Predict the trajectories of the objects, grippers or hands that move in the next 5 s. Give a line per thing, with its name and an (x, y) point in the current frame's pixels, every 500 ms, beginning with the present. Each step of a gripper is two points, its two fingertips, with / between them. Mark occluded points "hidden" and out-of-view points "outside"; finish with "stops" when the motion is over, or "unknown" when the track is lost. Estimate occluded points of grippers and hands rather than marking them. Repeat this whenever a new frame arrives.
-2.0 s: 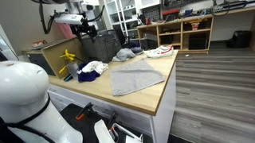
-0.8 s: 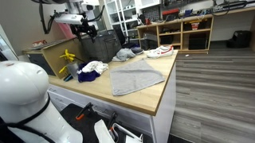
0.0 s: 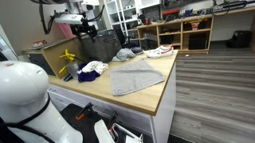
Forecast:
gripper: (94, 42)/(82, 41) (97, 46)/(85, 45) (100, 52)/(88, 51) (108, 58)/(96, 57) (115, 67)/(104, 65) (117, 75)/(107, 73) (118, 80)/(107, 78) (118, 88)/(108, 85) (121, 95)/(111, 91) (122, 99)/(115, 95) (119, 95)/(118, 94)

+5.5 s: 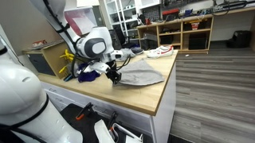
gray towel: (136, 74) (134, 73) (133, 72) (133, 73) (132, 74) (131, 75) (131, 76) (131, 76) (131, 75) stops
gripper: (117, 84)/(115, 83) (111, 72)/(109, 72) (107, 68)/(105, 68) (106, 70)/(105, 69) (105, 79)/(103, 78) (105, 85)/(103, 85) (107, 88)/(105, 88) (112, 75)/(110, 75) (113, 69)/(111, 69) (116, 69)/(114, 69) (118, 69)/(116, 69)

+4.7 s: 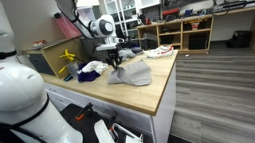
gripper: (117, 69)/(115, 69) (118, 68)/(116, 68) (116, 65)/(115, 65) (112, 65)/(110, 66) (114, 64)/(109, 65) (120, 56)/(112, 57) (114, 60)/(108, 58) (110, 66)/(106, 64) (110, 75)/(107, 73) (112, 76)/(108, 73) (114, 78)/(110, 75)

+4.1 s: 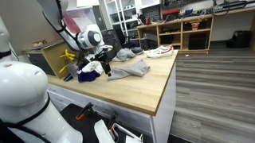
gray towel: (128, 70) (128, 70) (129, 70) (129, 70) (126, 73) (123, 75) (121, 77) (119, 78) stops
gripper: (110, 76)/(107, 74) (113, 76)/(109, 74) (114, 78)/(110, 75) (113, 79)/(111, 77) (110, 81)/(110, 80) (104, 90)/(102, 89) (105, 81)/(100, 79) (112, 73)/(108, 69) (116, 71)/(111, 68) stops

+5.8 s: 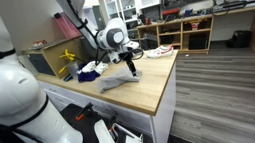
gripper: (135, 75)/(131, 70) (138, 77)/(136, 71) (139, 76)/(137, 70) (139, 79)/(138, 73) (139, 79)/(138, 75) (139, 77)/(139, 76) (139, 78)/(138, 73) (139, 77)/(138, 75) (138, 73)/(138, 73) (137, 66)/(137, 66) (138, 66)/(138, 66)

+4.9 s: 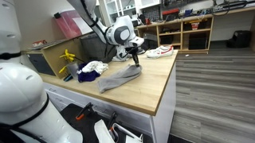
gripper: (138, 66)/(138, 66) (136, 64)/(136, 64) (135, 63)/(135, 62) (132, 61)/(132, 60) (127, 59)/(127, 59) (128, 60)/(127, 58) (140, 60)/(137, 56) (140, 65)/(136, 61) (137, 67)/(133, 63) (136, 68)/(135, 66) (138, 64)/(138, 64)

